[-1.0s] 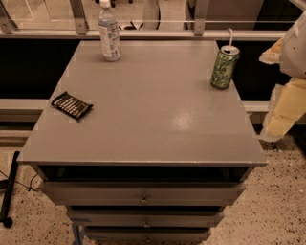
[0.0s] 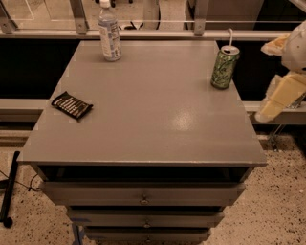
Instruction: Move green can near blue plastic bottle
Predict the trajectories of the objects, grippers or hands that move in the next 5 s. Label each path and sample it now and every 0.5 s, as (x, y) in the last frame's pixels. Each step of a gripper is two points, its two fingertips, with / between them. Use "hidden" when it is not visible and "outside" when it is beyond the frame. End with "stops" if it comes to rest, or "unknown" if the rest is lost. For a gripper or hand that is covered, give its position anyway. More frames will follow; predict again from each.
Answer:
green can: (225, 67) (225, 67) (225, 67) (225, 67) (225, 67) (225, 67) (225, 67) (222, 65) (215, 59) (202, 43) (197, 37)
robot gripper with yellow fingers: (258, 117)/(262, 49) (243, 96)/(255, 35) (235, 81)/(253, 28) (227, 74)/(251, 28) (219, 73)/(245, 34) (215, 75)/(243, 41) (217, 74)/(237, 51) (215, 70)/(227, 56) (209, 65)/(219, 51) (197, 50)/(206, 36) (191, 44)/(200, 30)

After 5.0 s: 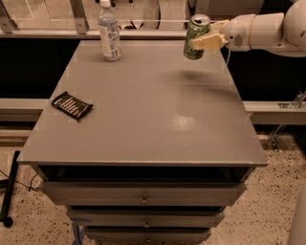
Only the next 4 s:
green can: (197, 37) (178, 30) (163, 30) (150, 33) (137, 37) (133, 44) (131, 45) stops
robot gripper with yellow fingers: (191, 44)/(200, 30) (172, 35)/(181, 23) (157, 34)/(166, 23) (144, 37)/(153, 27) (131, 40)/(140, 30) (127, 45)/(136, 36) (125, 48)/(134, 38) (122, 47)/(133, 36) (118, 49)/(136, 33)

